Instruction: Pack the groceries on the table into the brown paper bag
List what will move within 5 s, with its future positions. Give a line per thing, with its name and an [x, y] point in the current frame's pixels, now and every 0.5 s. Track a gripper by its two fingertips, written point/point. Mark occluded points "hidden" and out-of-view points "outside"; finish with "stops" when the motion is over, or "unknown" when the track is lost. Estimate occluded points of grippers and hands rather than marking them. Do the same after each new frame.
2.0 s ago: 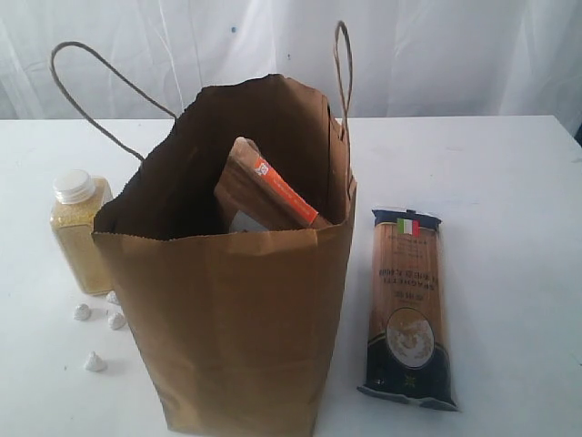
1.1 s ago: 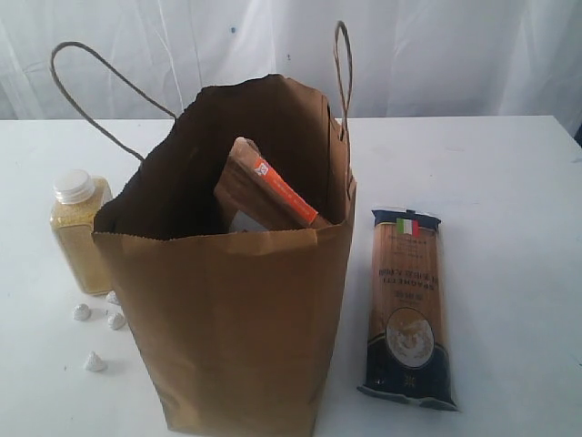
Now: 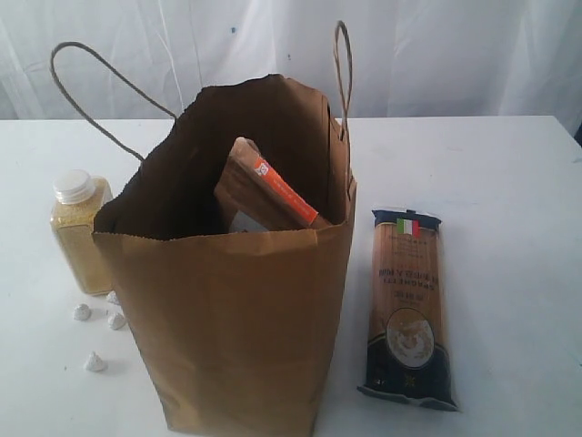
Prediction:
small white wrapped candy: [95, 362] [95, 362] [95, 362] [95, 362] [95, 362] [95, 362] hidden hidden hidden [80, 373] [63, 376]
robot's left gripper: outside outside outside outside outside [30, 355]/[55, 357] [37, 361]/[102, 355] [50, 362]/[113, 356] [61, 362]/[113, 358] [81, 358]/[104, 357] [72, 361]/[92, 360]

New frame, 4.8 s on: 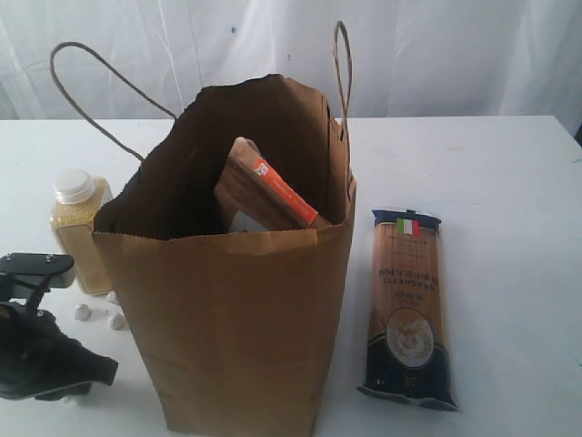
small white wrapped candy: [71, 396] [51, 345] [52, 146] [174, 80] [235, 109] hidden hidden hidden hidden hidden hidden
robot's left gripper: [75, 377]/[97, 376] [62, 322]/[82, 321] [43, 92]/[55, 88] [189, 45]/[201, 40] [256, 101]/[269, 102] [233, 90]/[288, 95] outside outside outside/[21, 341] [10, 324]/[79, 318] [28, 318]/[93, 310]

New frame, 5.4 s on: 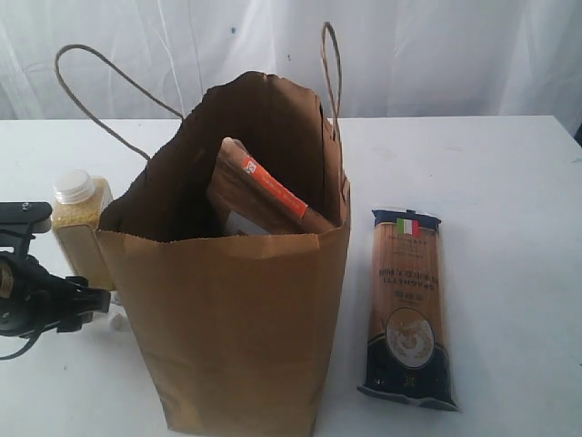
robot's left gripper: [37, 315]/[99, 305] [43, 318]/[93, 310] [69, 308]/[87, 306] [39, 313]/[56, 312] [52, 278]/[67, 277] [32, 220]/[46, 216] outside/[8, 109] [73, 147]/[82, 143] [215, 170]/[229, 171] [186, 177]/[254, 190] [153, 95]/[216, 90]

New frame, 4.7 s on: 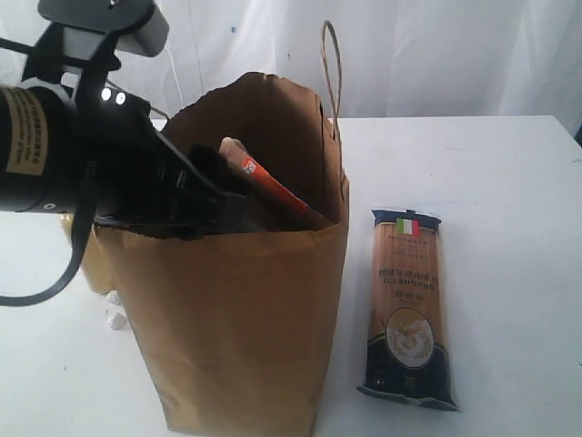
robot's left gripper: [181, 167]/[255, 180] [47, 43]/[63, 37] outside outside [14, 384]/[17, 384] [55, 345]/[58, 346] [51, 355]/[54, 358] [47, 343]/[50, 346] [53, 287]/[57, 287] [52, 334]/[106, 319] [70, 332]/[126, 321]

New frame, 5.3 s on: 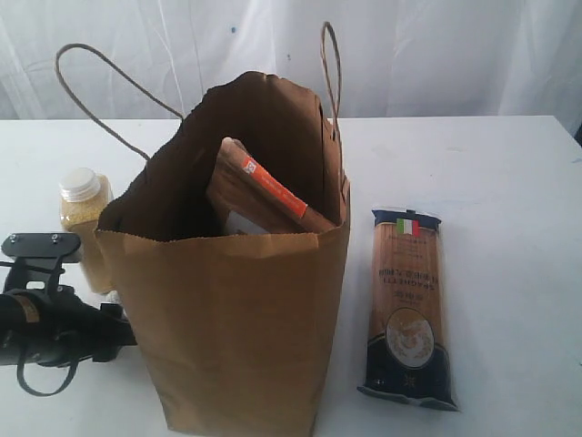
small white wrapped candy: hidden hidden hidden [18, 278] [48, 214] [145, 183] hidden hidden hidden hidden hidden
robot's left gripper: [86, 330]/[140, 323] [118, 320]/[132, 320] [58, 312]/[71, 310] [5, 300]/[15, 299] [31, 212]/[40, 212] [157, 167]/[168, 169] [195, 186]/[244, 199] [203, 136]/[265, 165] [78, 74]/[134, 120] outside outside/[40, 326]

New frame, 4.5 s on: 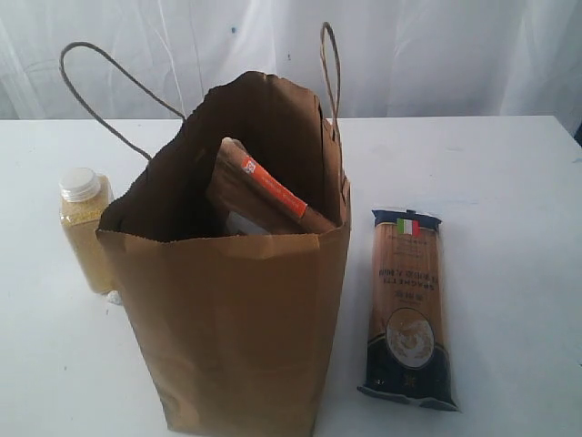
brown paper bag: [226, 256] [226, 256] [226, 256] [237, 257] [251, 258] stops
robot's left gripper: outside outside/[40, 326] [48, 313]/[118, 311] [74, 330]/[140, 325] [85, 371]/[150, 370] [82, 292]/[140, 278] [113, 311]/[165, 302] [106, 303]/[159, 295] [99, 294]/[151, 287] [106, 290]/[139, 286] [119, 309]/[136, 308]

